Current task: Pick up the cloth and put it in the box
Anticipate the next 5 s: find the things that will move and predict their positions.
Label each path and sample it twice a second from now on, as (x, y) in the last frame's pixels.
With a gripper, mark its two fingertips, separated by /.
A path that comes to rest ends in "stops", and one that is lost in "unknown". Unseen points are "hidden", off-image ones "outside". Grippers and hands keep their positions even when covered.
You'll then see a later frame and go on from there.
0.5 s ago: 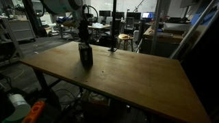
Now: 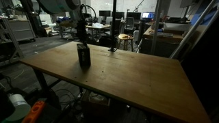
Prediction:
gripper: (86, 46)/(86, 46) (84, 45)/(84, 45) (84, 44)/(83, 44) (83, 47)/(83, 47) (83, 50)/(83, 50) (83, 54)/(83, 54) (83, 56)/(83, 55) (84, 52)/(83, 52) (85, 45)/(83, 44) (83, 44)/(83, 44) (83, 40)/(80, 40)

